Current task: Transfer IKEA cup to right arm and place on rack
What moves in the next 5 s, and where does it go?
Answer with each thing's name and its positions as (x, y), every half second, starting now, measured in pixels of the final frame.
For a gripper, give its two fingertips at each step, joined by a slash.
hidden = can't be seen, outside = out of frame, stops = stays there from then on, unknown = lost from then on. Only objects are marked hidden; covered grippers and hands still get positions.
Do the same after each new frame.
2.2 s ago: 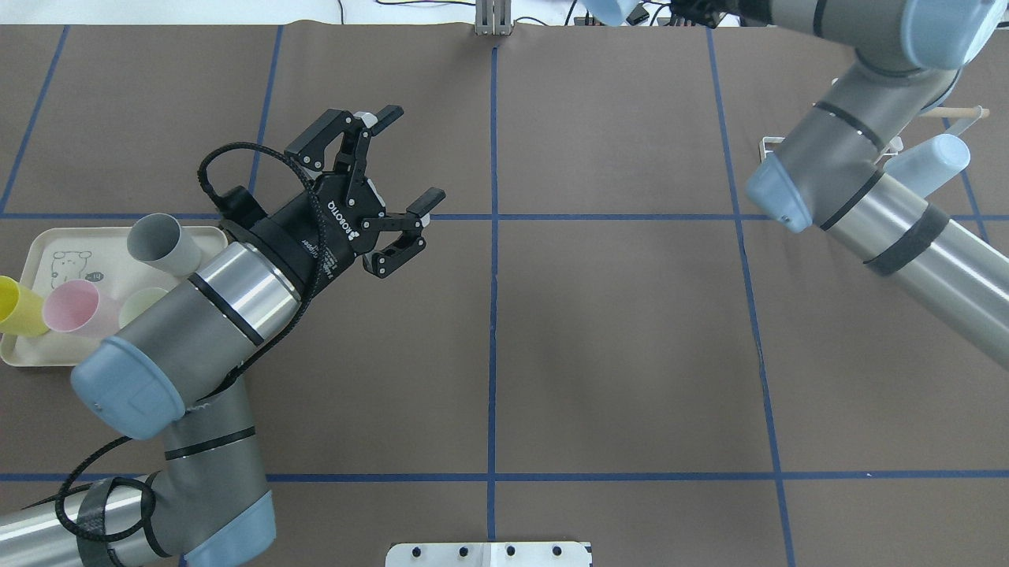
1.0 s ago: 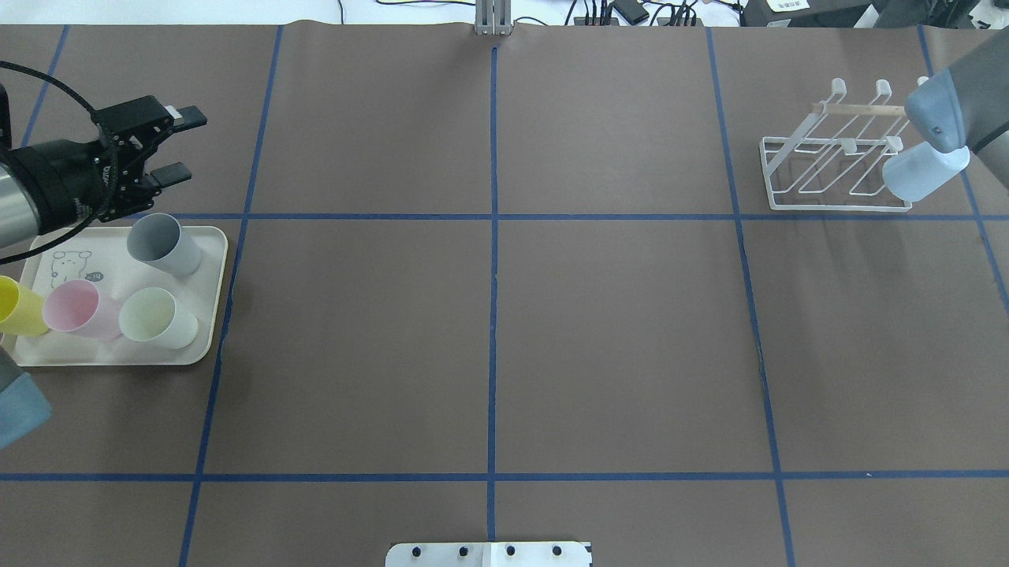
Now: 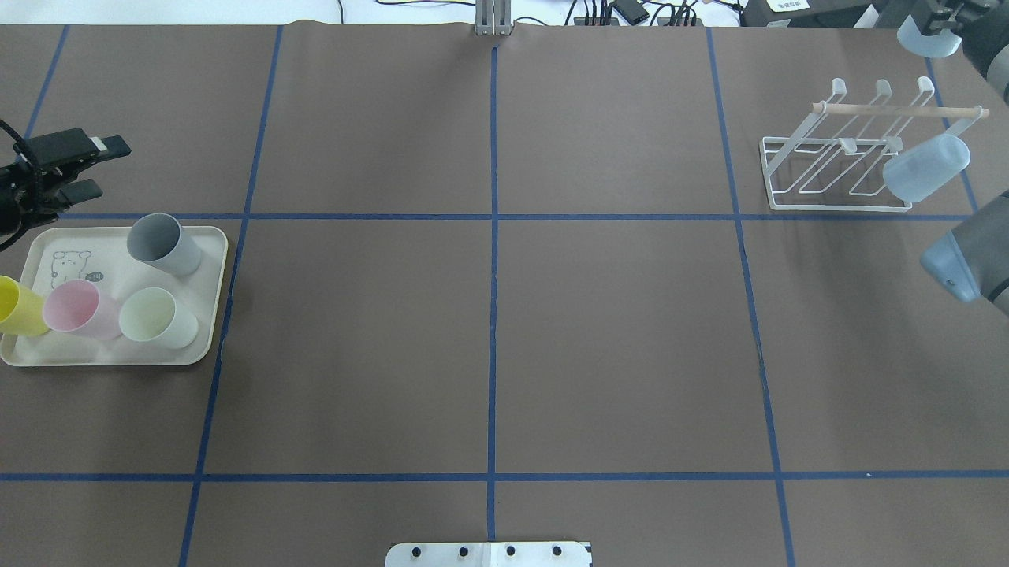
light blue cup: (936, 22) (937, 39) (942, 48) (944, 62) (933, 75) (923, 88) (913, 101) stops
robot's left gripper: (99, 184)/(126, 146) (100, 184)/(126, 146) (101, 185)/(127, 146) (102, 183)/(128, 145) (103, 182)/(128, 144) (103, 182)/(128, 143) (104, 187)/(131, 149) (85, 212)/(131, 190) (65, 251)/(125, 250) (77, 227)/(139, 234) (96, 220)/(154, 227)
robot's right gripper: outside (920, 9)/(968, 7) (924, 24)/(973, 21) (926, 38)/(974, 36) (932, 50)/(980, 48) (929, 54)/(989, 51) (923, 56)/(989, 53) (922, 29)/(983, 26) (918, 5)/(965, 19) outside/(917, 8) outside/(886, 1)

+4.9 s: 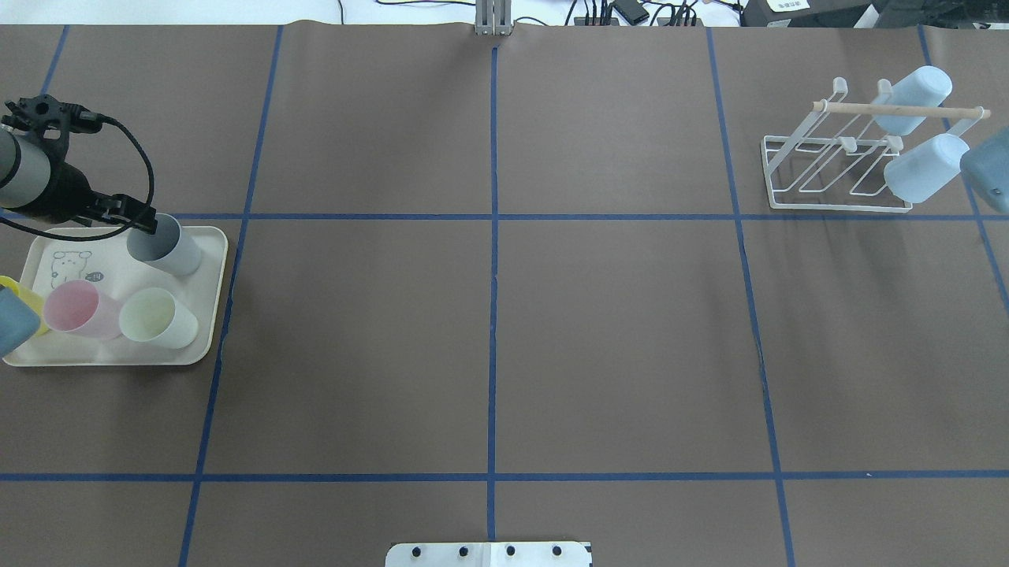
grey cup: (164, 244) (164, 244) (164, 244) (164, 244) (166, 231) (117, 174) (102, 102) (167, 39) (247, 31) (288, 29) (325, 63)
robot's left gripper: (94, 220)/(153, 228) (102, 221)/(155, 229) (116, 224)/(157, 229) (132, 228)/(165, 233) (146, 232)/(149, 233) (83, 182)/(84, 182) (60, 98)/(62, 98) (142, 62)/(143, 61) (235, 63)/(235, 61) (289, 59)/(288, 57) (331, 111)/(329, 108)
robot's right gripper: outside/(890, 0) outside/(878, 7) outside/(873, 11) outside/(869, 14) outside/(866, 13) outside/(865, 13) outside/(837, 20) (733, 1)/(764, 42) (634, 21)/(663, 71) (560, 19)/(588, 80) (493, 68)/(513, 131)

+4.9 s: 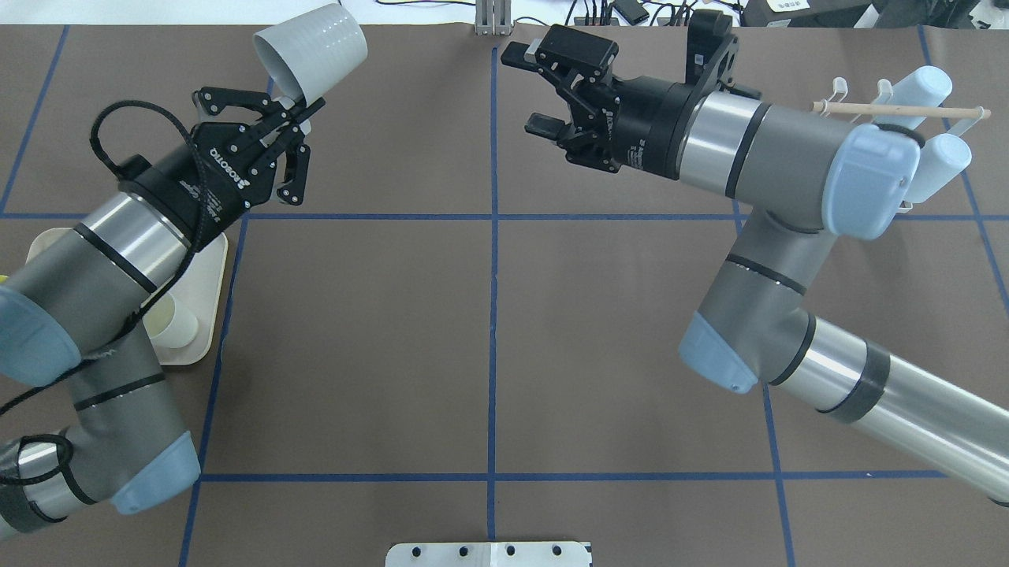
grey cup: (312, 52) (371, 102) (412, 123) (436, 134) (450, 144) (456, 148) (459, 149) stops
robot's left gripper: (320, 97)/(318, 95) (377, 146)/(376, 144) (417, 170)/(416, 168) (439, 178)/(438, 176) (453, 183)/(452, 181) (459, 186)/(457, 184) (460, 190)/(459, 188) (463, 191)/(461, 189) (464, 192)/(463, 190) (467, 192)/(466, 190) (477, 200)/(466, 182)
robot's right gripper: (507, 55)/(529, 118) (458, 91)/(478, 153) (456, 97)/(476, 157) (458, 98)/(480, 155) (456, 100)/(478, 157) (453, 106)/(474, 162) (456, 99)/(477, 157) (458, 96)/(479, 154) (458, 96)/(479, 154) (458, 98)/(479, 154) (459, 98)/(474, 140)

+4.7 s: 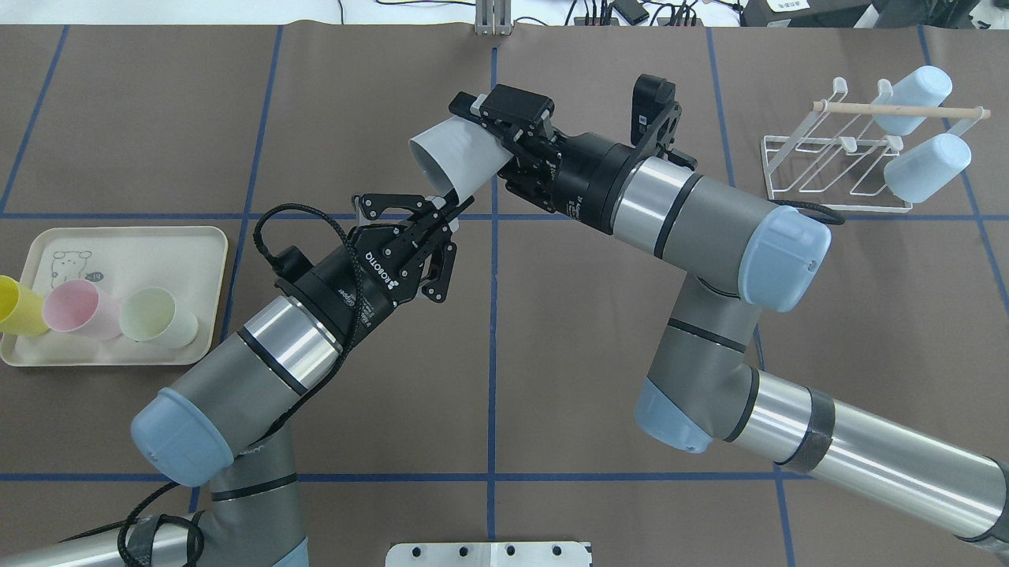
grey cup: (464, 151) (468, 146) (496, 100) (588, 82) (699, 79) (828, 89) (915, 101) (926, 116) (921, 125) (917, 128) (910, 135)
robot's left gripper: (468, 193)/(466, 191) (486, 211)/(463, 167) (486, 227)/(449, 156) (472, 228)/(446, 162) (435, 237)/(439, 183) (389, 233)/(417, 178) (321, 247)/(363, 202) (309, 250)/(354, 208) stops
robot's right gripper: (457, 100)/(476, 149) (460, 94)/(476, 136) (490, 47)/(503, 93) (576, 18)/(588, 61) (680, 30)/(704, 59) (807, 52)/(847, 60) (895, 75)/(947, 70) (899, 94)/(950, 90) (894, 102)/(943, 97) (891, 104)/(939, 99) (885, 109)/(933, 105)

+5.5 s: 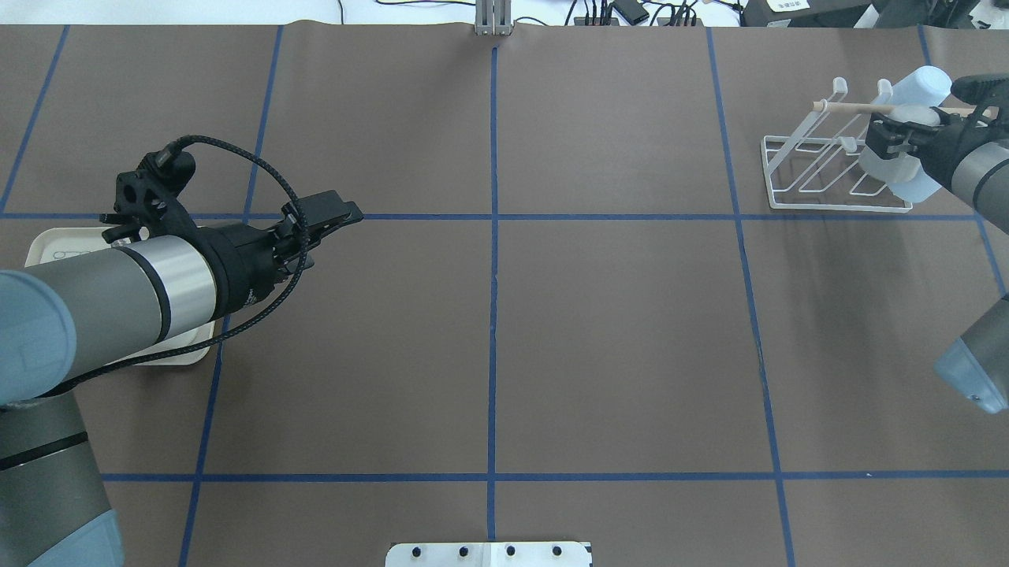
grey cup: (899, 145) (876, 160) stops
robot's left gripper: (311, 254)/(356, 212) (303, 249)/(349, 208) (207, 209)/(272, 187) (34, 187)/(113, 198) outside outside outside outside outside outside outside
robot's right gripper: (872, 119)/(926, 113) (866, 111)/(930, 98) (871, 90)/(926, 83) (817, 60)/(865, 69) (706, 34)/(755, 58) (635, 38)/(685, 69) (622, 46)/(673, 77) stops

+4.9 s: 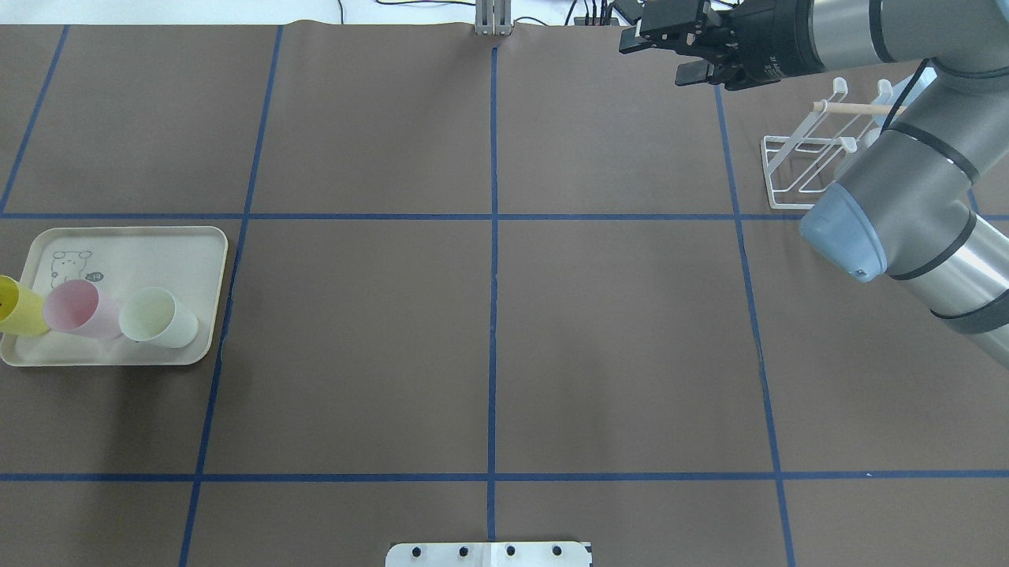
yellow cup: (14, 306) (14, 306) (14, 306) (14, 306) (14, 307) (14, 313) hidden hidden (159, 82) (227, 63) (295, 44)
robot's left gripper: outside outside outside outside outside outside outside outside (134, 99)/(135, 98) (287, 90)/(288, 88) (328, 59)/(328, 56)
robot's right gripper: (623, 47)/(674, 77) (623, 47)/(674, 77) (623, 47)/(674, 77) (623, 47)/(674, 77) (623, 46)/(674, 77) (622, 45)/(673, 76) (622, 45)/(673, 75) (620, 45)/(671, 75) (615, 44)/(666, 76) (550, 43)/(600, 86) (500, 43)/(539, 99)

